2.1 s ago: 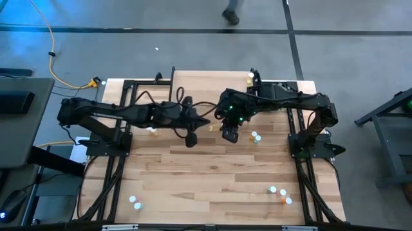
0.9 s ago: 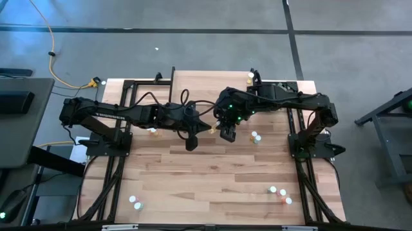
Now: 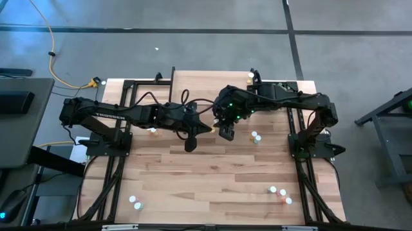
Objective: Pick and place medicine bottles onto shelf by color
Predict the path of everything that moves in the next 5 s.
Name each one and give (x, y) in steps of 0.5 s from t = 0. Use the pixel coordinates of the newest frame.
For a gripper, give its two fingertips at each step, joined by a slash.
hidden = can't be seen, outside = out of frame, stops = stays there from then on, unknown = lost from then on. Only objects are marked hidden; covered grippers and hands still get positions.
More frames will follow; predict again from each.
yellow medicine bottle with white cap: (215, 126) hidden hidden hidden hidden (249, 85) (249, 85) (249, 85) (249, 85) hidden (249, 85)
robot's left gripper: (211, 129)/(211, 129) (189, 114)/(189, 114) (174, 108)/(174, 108) (175, 111)/(175, 111) (175, 109)/(175, 109) stops
robot's right gripper: (215, 126)/(216, 120) (240, 94)/(243, 90) (248, 82)/(253, 80) (249, 84)/(254, 82) (247, 83)/(252, 81) (247, 84)/(252, 83) (247, 85)/(252, 83) (247, 84)/(254, 82) (248, 82)/(256, 79) (260, 79)/(267, 74) (252, 77)/(256, 72)

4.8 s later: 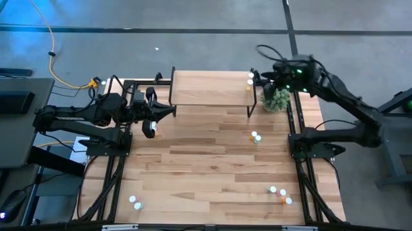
robot's left gripper: (175, 108)/(175, 108) (175, 106)/(175, 106) (174, 109)/(174, 109) (174, 109)/(174, 110) (174, 107)/(174, 111) (170, 98)/(173, 111) (171, 103)/(174, 115) (152, 120)/(160, 129) (153, 126)/(161, 135) stops
robot's right gripper: (255, 80)/(259, 75) (251, 81)/(254, 75) (245, 112)/(245, 104) (245, 109)/(245, 108) (245, 109)/(245, 109) (245, 110)/(245, 110) (246, 114)/(246, 114) (251, 117)/(251, 117) stops

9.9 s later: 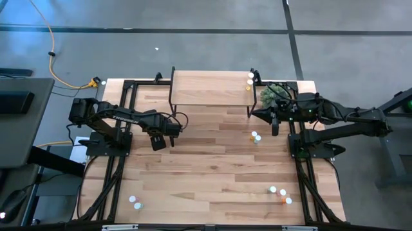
robot's left gripper: (154, 127)/(156, 135) (154, 128)/(155, 133) (153, 128)/(154, 133) (157, 127)/(158, 131) (161, 133)/(162, 137) (172, 113)/(173, 119) (194, 91)/(195, 96) (197, 90)/(197, 94) (197, 90)/(197, 95) (198, 92)/(198, 97) (198, 90)/(198, 98)

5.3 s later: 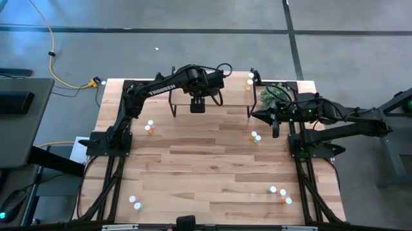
yellow medicine bottle with white cap: hidden hidden hidden (198, 95) (198, 95) (198, 95) (198, 95) (200, 94) (206, 92) (213, 90) (233, 92)
robot's left gripper: (198, 89)/(198, 99) (200, 88)/(200, 99) (207, 85)/(211, 96) (200, 90)/(204, 101) (169, 101)/(170, 104) (160, 104)/(160, 104) (160, 104)/(160, 104) (161, 104)/(161, 104) stops
robot's right gripper: (251, 114)/(251, 114) (251, 114)/(251, 114) (251, 114)/(251, 114) (248, 110)/(248, 110) (221, 112)/(222, 108) (202, 105)/(210, 96) (193, 98)/(202, 90) (194, 96)/(198, 92) (195, 94)/(198, 91) (200, 91)/(203, 87) (233, 93)/(236, 90)

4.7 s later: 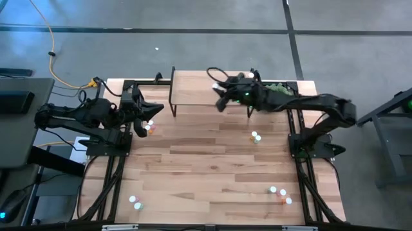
yellow medicine bottle with white cap: (216, 89) (245, 94) (248, 91) stops
robot's right gripper: (213, 89)/(216, 85) (243, 92)/(246, 89) (246, 89)/(250, 87) (246, 88)/(251, 87) (247, 89)/(251, 87) (247, 89)/(251, 88) (245, 90)/(253, 87) (247, 90)/(256, 86) (245, 96)/(249, 91) (241, 117)/(242, 112) (258, 127)/(259, 125)

